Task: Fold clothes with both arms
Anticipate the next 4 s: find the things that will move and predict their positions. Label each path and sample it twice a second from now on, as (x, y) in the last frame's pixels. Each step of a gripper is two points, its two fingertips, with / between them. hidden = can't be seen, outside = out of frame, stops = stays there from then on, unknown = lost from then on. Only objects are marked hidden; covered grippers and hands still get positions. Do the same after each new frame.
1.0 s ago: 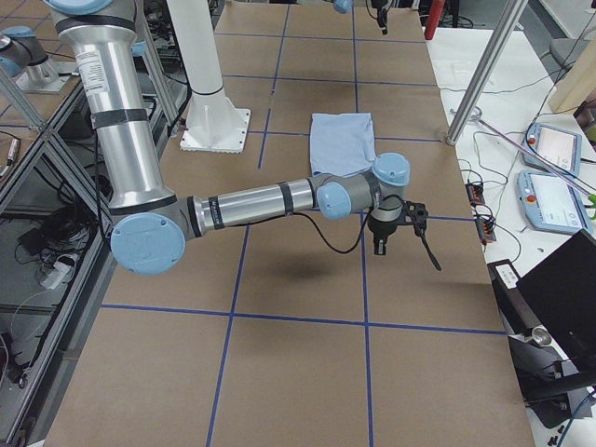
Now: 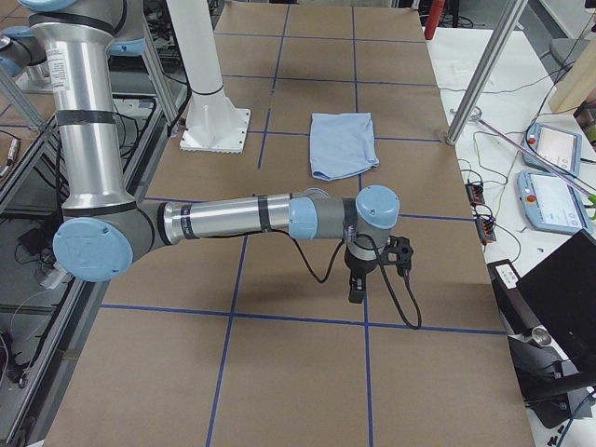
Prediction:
robot's right gripper: (354, 270)/(353, 300) (351, 262)/(349, 293) (347, 265)/(346, 295) (345, 263)/(343, 294) (343, 266)/(339, 297) (342, 265)/(339, 296) (343, 257)/(340, 288) (345, 250)/(344, 282) (344, 253)/(344, 284)

